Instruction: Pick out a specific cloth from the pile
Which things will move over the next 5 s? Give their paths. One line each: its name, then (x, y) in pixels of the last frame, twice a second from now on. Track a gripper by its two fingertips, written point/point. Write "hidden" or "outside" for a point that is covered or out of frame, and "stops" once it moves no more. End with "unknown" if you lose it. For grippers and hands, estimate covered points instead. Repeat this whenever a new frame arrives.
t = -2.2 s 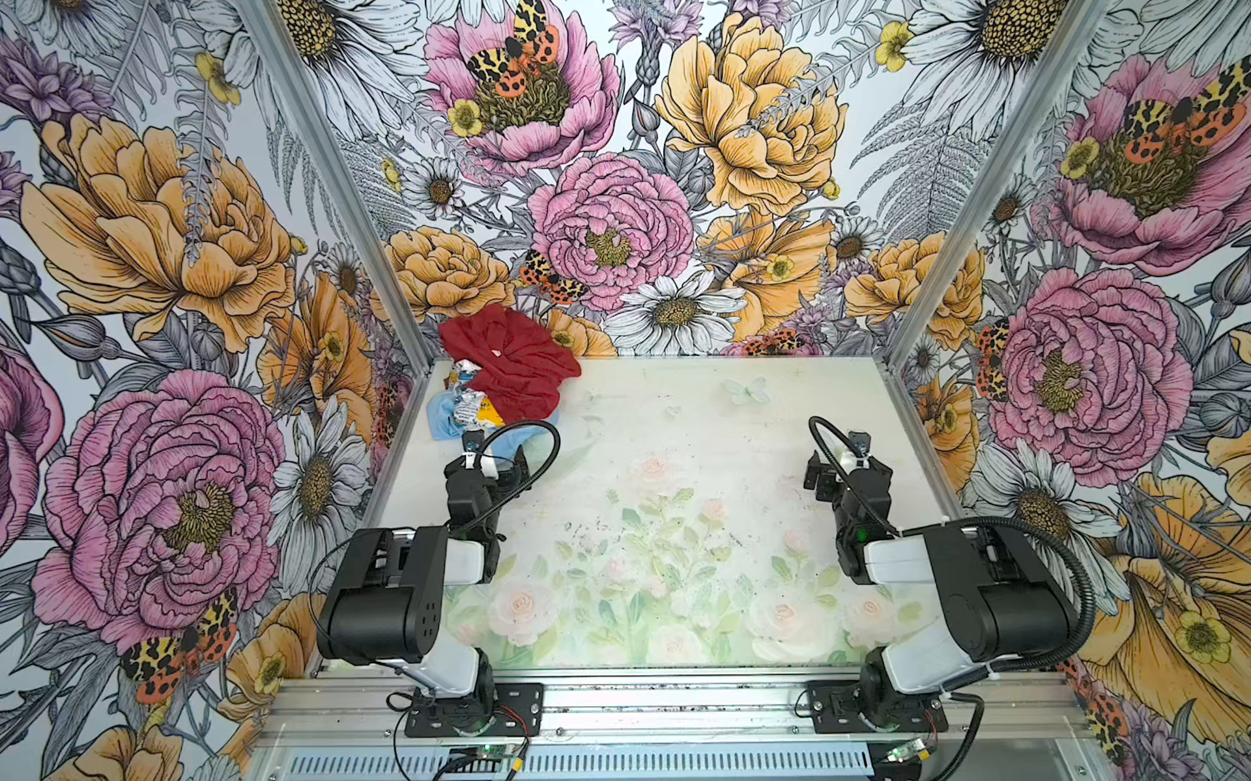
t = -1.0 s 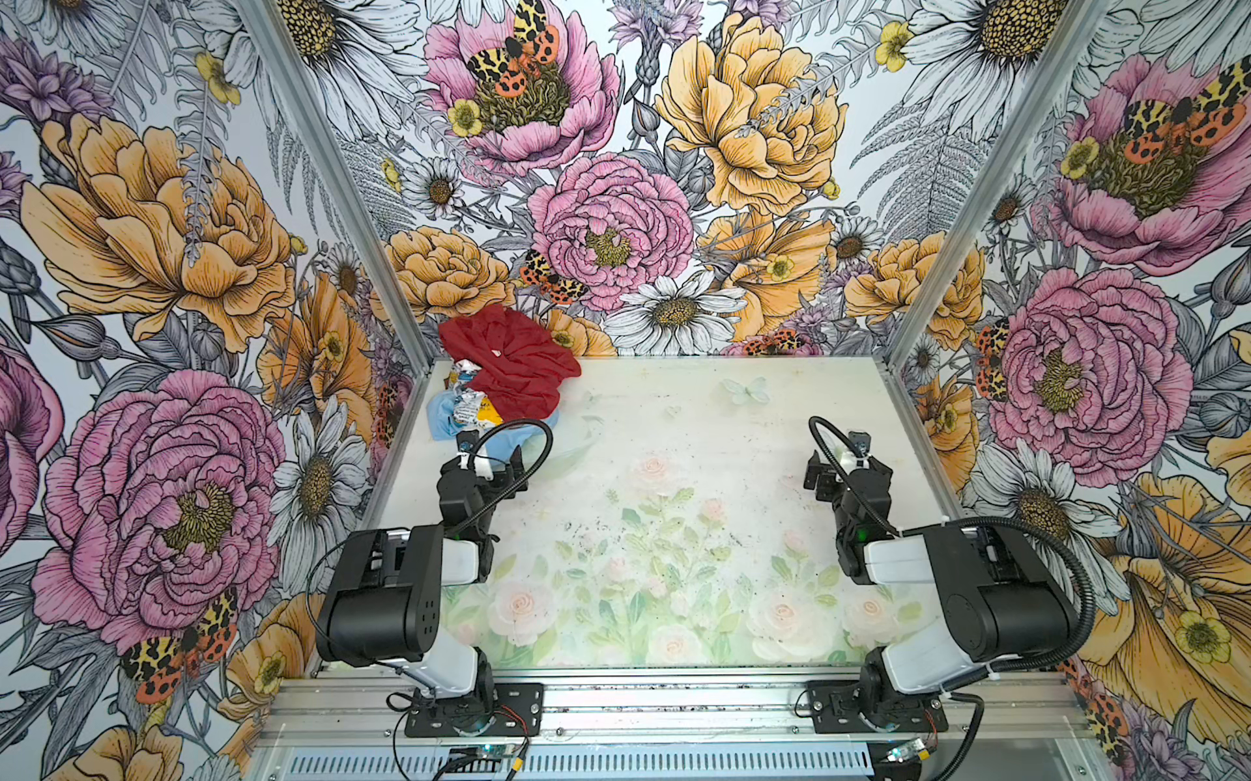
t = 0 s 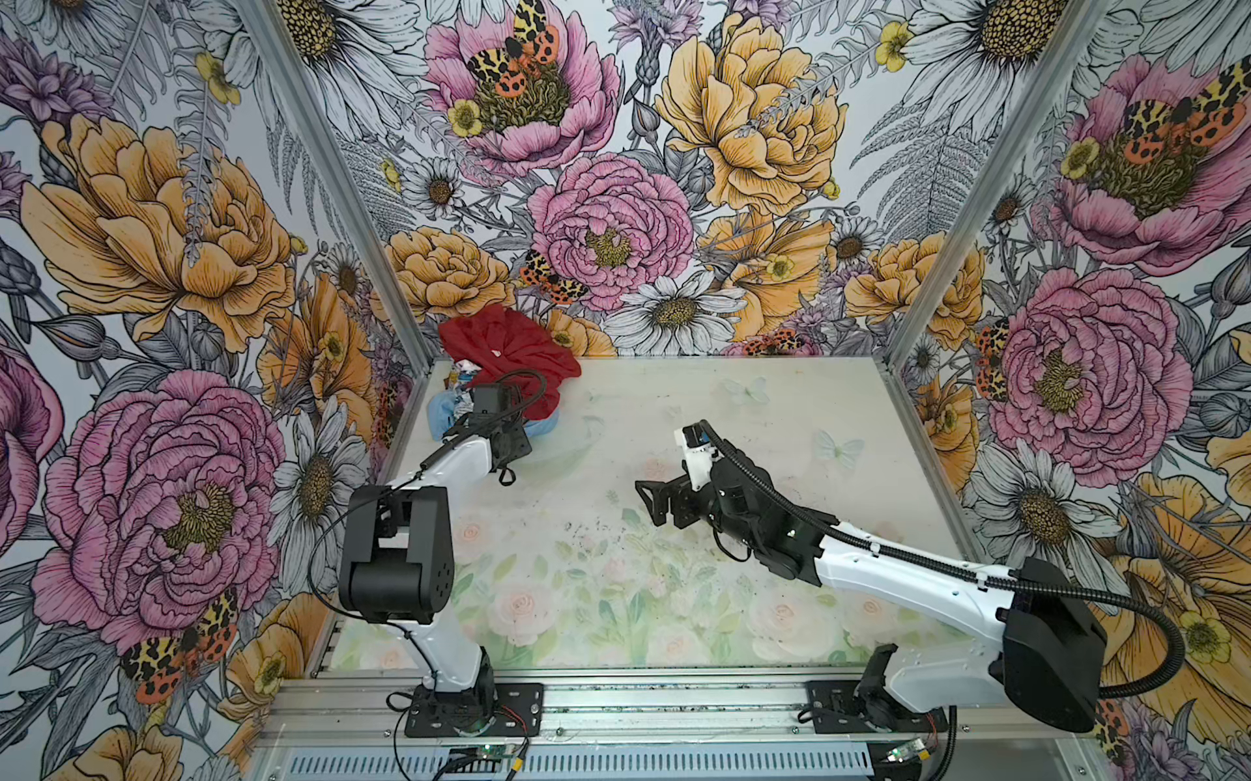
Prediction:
light blue drawstring cloth: (491, 424) (491, 424) (505, 432) (521, 441) (596, 443) (678, 448) (733, 451) (733, 451) (733, 451) (761, 400) (810, 358)
dark red cloth: (512, 359) (512, 359) (506, 370) (500, 382) stops
white and yellow patterned cloth: (473, 400) (473, 400) hidden hidden hidden hidden (493, 449) stops
left gripper: (491, 420)/(524, 422) (508, 418)/(536, 426) (528, 384)/(548, 390) (549, 347)/(560, 351) (585, 375)/(602, 379) (612, 436)/(638, 440) (625, 493)/(658, 498) (626, 500)/(659, 506) (623, 489)/(656, 495) (621, 480)/(654, 486) (619, 477)/(652, 483)
right gripper: (637, 484)/(674, 474) (643, 486)/(682, 474) (679, 474)/(723, 464) (716, 463)/(767, 453) (744, 446)/(785, 437) (760, 429)/(783, 419) (773, 404)/(784, 391) (776, 398)/(786, 385) (775, 406)/(783, 395) (805, 319)/(813, 310) (842, 241)/(850, 234)

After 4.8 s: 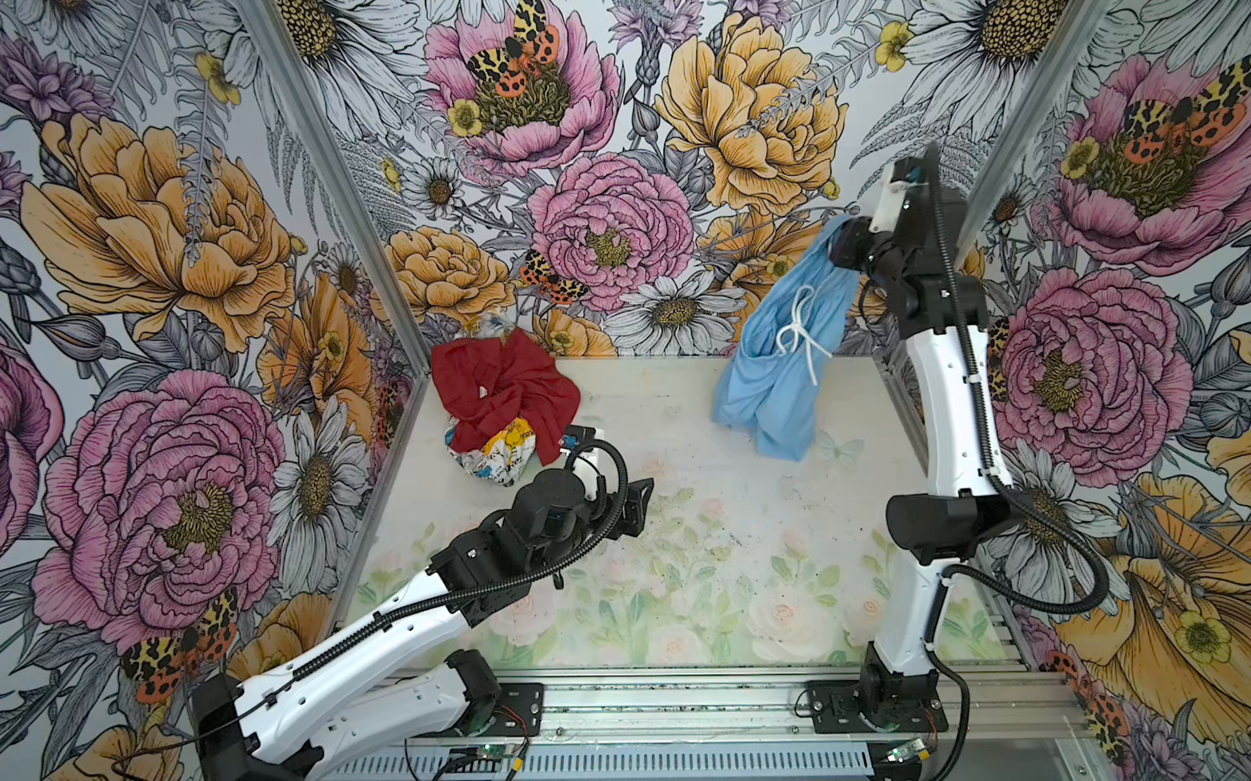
light blue drawstring cloth: (786, 353) (858, 367) (817, 381) (804, 398) (814, 417) (815, 420) (813, 421) (811, 420) (811, 424) (811, 426) (821, 408)
left gripper: (620, 474)/(653, 480) (618, 483)/(651, 489) (615, 491)/(648, 497) (619, 494)/(654, 500) (628, 496)/(662, 502) (628, 494)/(663, 500) (637, 497)/(672, 505) (641, 499)/(676, 507) (634, 494)/(668, 500) (625, 490)/(661, 496) (621, 500)/(655, 506)
right gripper: (833, 238)/(841, 230) (860, 247)/(868, 241) (819, 273)/(826, 267) (812, 312)/(821, 309) (815, 361)/(824, 360) (754, 396)/(772, 392) (777, 400)/(792, 388) (805, 400)/(817, 387) (787, 404)/(799, 397) (790, 414)/(803, 414) (809, 382)/(820, 383)

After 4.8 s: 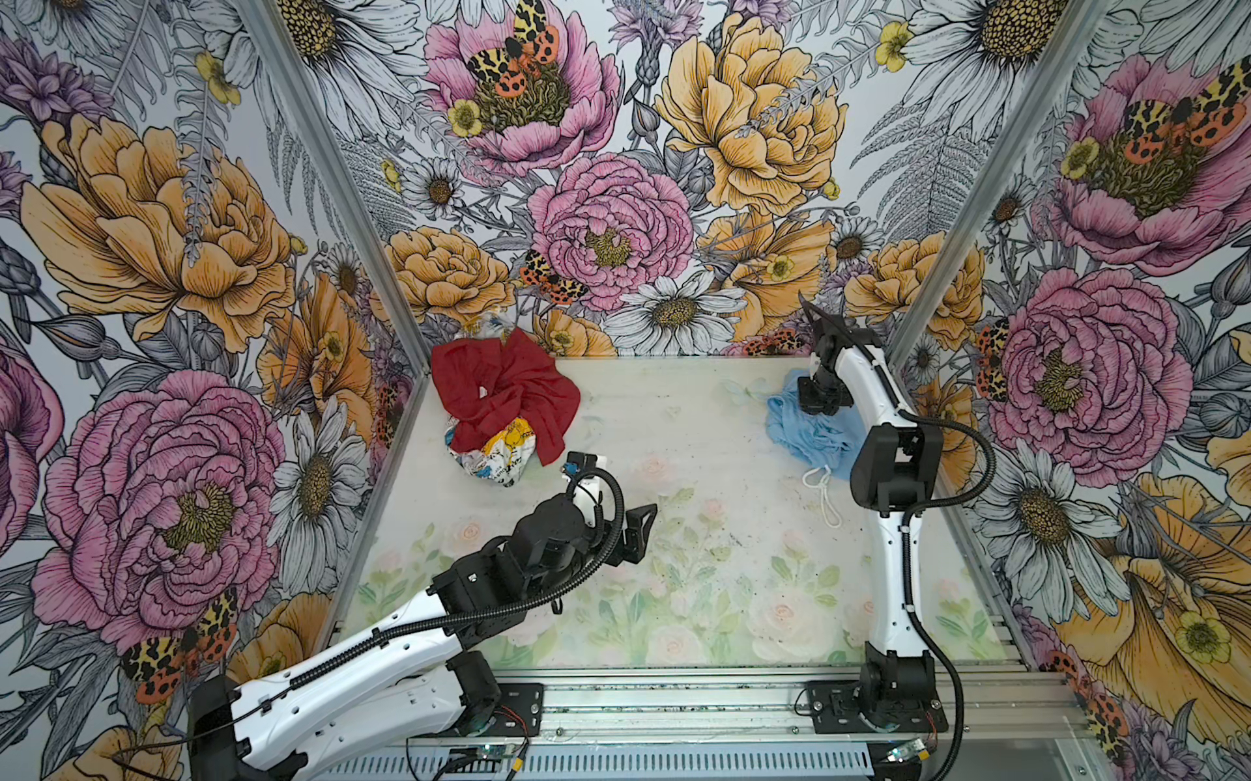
light blue drawstring cloth: (817, 426) (827, 381) (851, 387) (846, 384) (836, 385) (831, 410) (832, 407) (834, 405) stops
left gripper: (622, 500)/(657, 506) (620, 500)/(653, 506) (618, 501)/(653, 507) (615, 504)/(650, 510) (611, 506)/(646, 512) (608, 506)/(643, 512) (607, 507)/(642, 513) (606, 505)/(641, 511) (534, 476)/(593, 478) (448, 483)/(516, 472) (441, 485)/(503, 473)
right gripper: (803, 408)/(815, 408) (817, 344)/(827, 346) (856, 344)/(866, 346) (847, 342)/(857, 344) (828, 352)/(838, 354) (811, 402)/(823, 404) (811, 392)/(823, 394) (811, 384)/(826, 385) (811, 394)/(840, 389) (828, 443)/(875, 446) (833, 479)/(890, 486)

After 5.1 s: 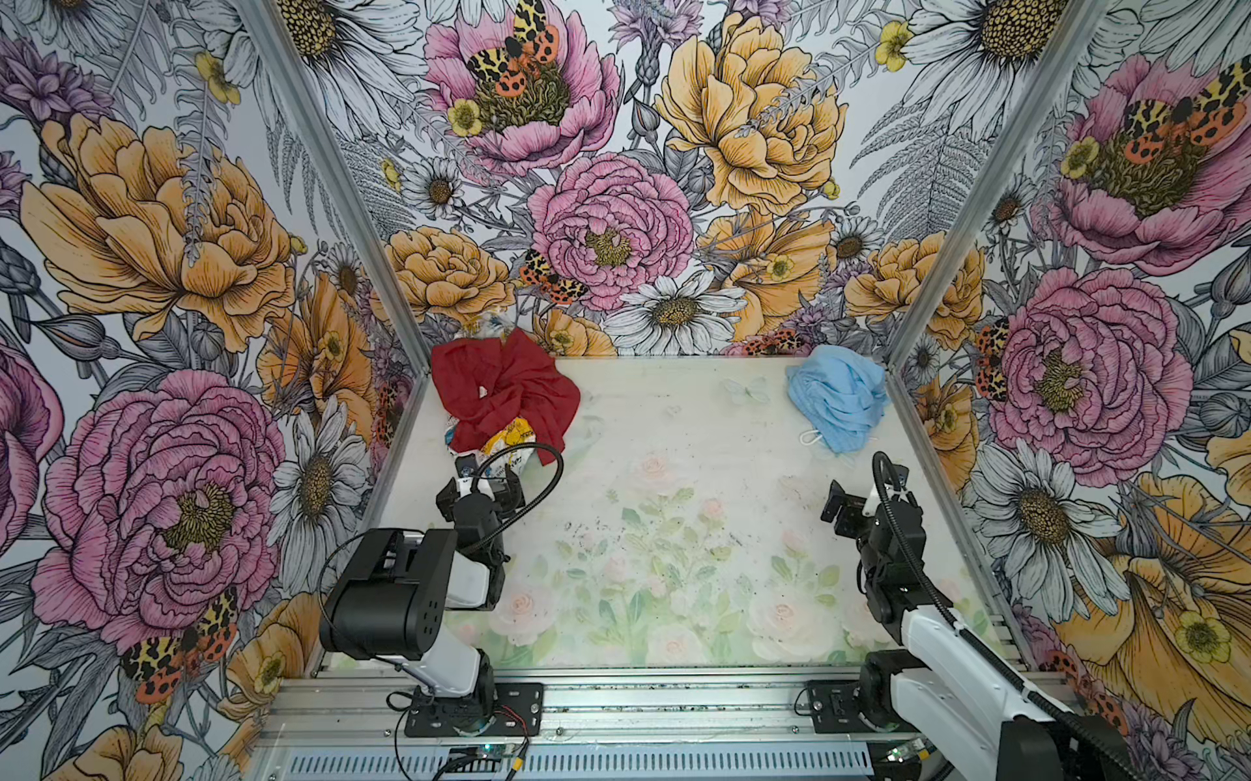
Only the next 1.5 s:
right gripper: (831, 482)/(889, 488) (817, 460)/(877, 466) (808, 449)/(870, 455) (807, 451)/(870, 457)

